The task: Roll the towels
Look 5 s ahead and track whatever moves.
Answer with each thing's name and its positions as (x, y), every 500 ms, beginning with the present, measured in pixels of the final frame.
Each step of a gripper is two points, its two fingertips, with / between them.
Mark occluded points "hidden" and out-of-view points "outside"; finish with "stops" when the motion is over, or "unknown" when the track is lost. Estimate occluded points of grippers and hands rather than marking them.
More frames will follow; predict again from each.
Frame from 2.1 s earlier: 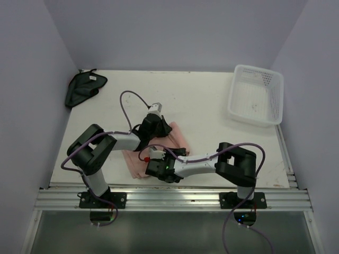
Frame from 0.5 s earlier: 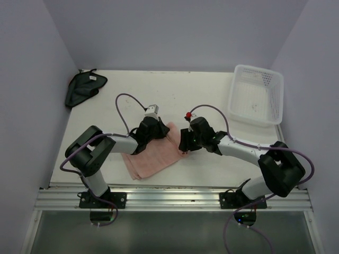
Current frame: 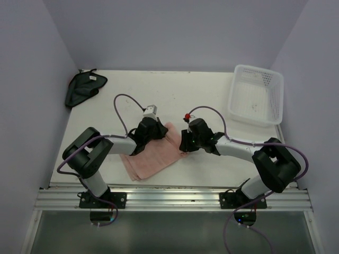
robot's left gripper: (166, 129)/(166, 129) (162, 129)/(165, 128) (159, 123)/(164, 122) (160, 123)/(164, 122) (158, 122)/(163, 121) (159, 123)/(164, 121) (164, 131)/(169, 130) stops
robot's right gripper: (180, 148)/(184, 148) (181, 148)/(184, 147) (180, 150)/(182, 148) (179, 151)/(182, 149) (178, 150)/(181, 148) (175, 151)/(177, 149) (175, 152)/(176, 150) (175, 153)/(176, 150) (179, 159)/(182, 151) (173, 150)/(182, 144) (177, 146)/(185, 143)

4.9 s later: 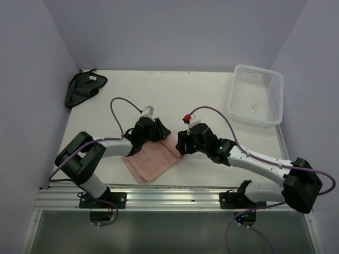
pink towel: (152, 157) (152, 157) (150, 158) (149, 159) (148, 160) (147, 162) (147, 163) stops
robot's left gripper: (165, 133)/(169, 132) (165, 133)/(169, 132) (163, 133)/(167, 132) (158, 124)/(163, 123) (158, 124)/(163, 122) (156, 130)/(162, 129) (154, 140)/(159, 138) (152, 142)/(157, 141) stops
robot's right gripper: (176, 147)/(185, 144) (174, 152)/(182, 150) (176, 151)/(176, 151) (174, 154)/(174, 154) (168, 155)/(168, 155) (164, 160)/(164, 159) (164, 161)/(164, 161) (163, 163)/(166, 157) (166, 156)/(174, 149) (163, 157)/(171, 152) (164, 158)/(166, 157)

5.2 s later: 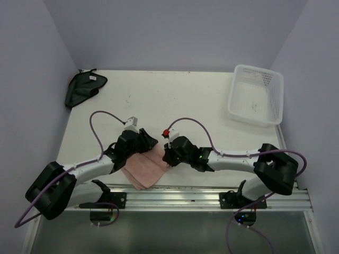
pink towel: (146, 165) (149, 158) (153, 151) (153, 152) (153, 154) (153, 156) (153, 156) (152, 155) (152, 155) (152, 155) (158, 153)
robot's left gripper: (152, 142)/(157, 141) (152, 132)/(159, 130) (154, 127)/(161, 125) (155, 126)/(162, 125) (153, 134)/(160, 133) (153, 136)/(159, 134) (152, 136)/(159, 135) (152, 137)/(158, 135) (152, 133)/(159, 131) stops
robot's right gripper: (164, 158)/(165, 158) (170, 153)/(170, 153) (169, 150)/(169, 150) (161, 156)/(162, 156) (159, 160)/(161, 157) (161, 158)/(169, 150) (162, 153)/(172, 148) (162, 155)/(166, 153) (163, 158)/(164, 157) (159, 160)/(159, 159) (163, 159)/(163, 158)

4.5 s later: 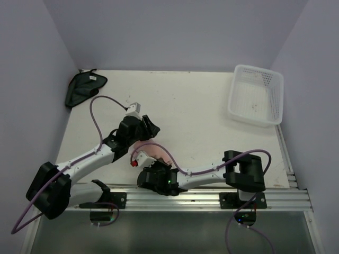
pink towel: (152, 155) (157, 153) (161, 151) (161, 151) (160, 152) (160, 153) (160, 153) (159, 154) (159, 156) stops
robot's left gripper: (152, 130)/(159, 128) (150, 133)/(157, 131) (151, 132)/(158, 130) (151, 133)/(158, 131) (150, 137)/(157, 135) (152, 142)/(158, 141) (150, 145)/(156, 143) (149, 146)/(155, 144) (149, 146)/(155, 145) stops
robot's right gripper: (160, 159)/(160, 158) (162, 160)/(162, 159) (168, 156)/(168, 156) (166, 160)/(166, 160) (164, 162)/(164, 161) (162, 163)/(162, 163) (158, 165)/(160, 162) (154, 162)/(163, 153) (157, 156)/(170, 147) (154, 157)/(167, 149) (150, 159)/(163, 151)

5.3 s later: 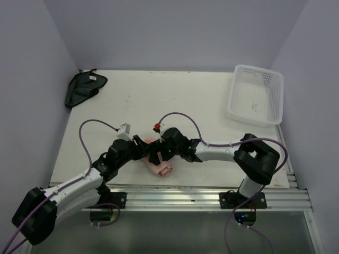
pink towel: (157, 157) (156, 157) (155, 158) (154, 159) (166, 144) (182, 123) (220, 96) (245, 84) (252, 96) (254, 105) (254, 106)
robot's left gripper: (147, 148)/(153, 147) (146, 149)/(152, 147) (145, 148)/(152, 147) (134, 137)/(143, 135) (127, 133)/(138, 131) (127, 125)/(140, 124) (129, 126)/(142, 126) (131, 127)/(143, 128) (131, 128)/(144, 129) (133, 128)/(146, 130) (134, 129)/(147, 131)
robot's right gripper: (150, 160)/(161, 153) (150, 161)/(159, 156) (150, 161)/(158, 157) (151, 162)/(158, 158) (157, 160)/(164, 156) (174, 136)/(181, 135) (218, 88)/(225, 91) (244, 81)/(250, 85) (246, 96)/(251, 101) (253, 104)/(257, 110) (251, 104)/(258, 114)

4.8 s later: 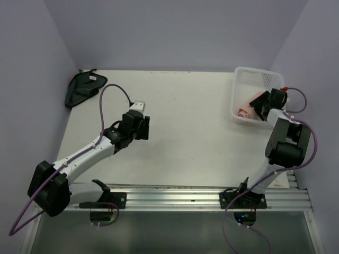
dark grey and red towel: (84, 87) (84, 87) (84, 87) (84, 87) (84, 87) (84, 87) (84, 87) (84, 87) (101, 97) (142, 119) (147, 121)
robot's left gripper: (134, 129)/(147, 131) (135, 130)/(148, 132) (135, 129)/(148, 131) (134, 128)/(149, 131) (126, 113)/(143, 112) (90, 86)/(106, 80) (79, 91)/(94, 87) (90, 91)/(93, 90) (92, 89)/(92, 89) (141, 115)/(141, 115) (148, 132)/(164, 135)
robot's right gripper: (251, 104)/(258, 112) (251, 104)/(260, 115) (253, 102)/(264, 115) (258, 97)/(269, 110) (250, 100)/(255, 105) (199, 113)/(202, 113) (186, 127)/(188, 126) (185, 128)/(187, 128) (186, 127)/(188, 127) (191, 130)/(194, 129) (192, 128)/(198, 127)

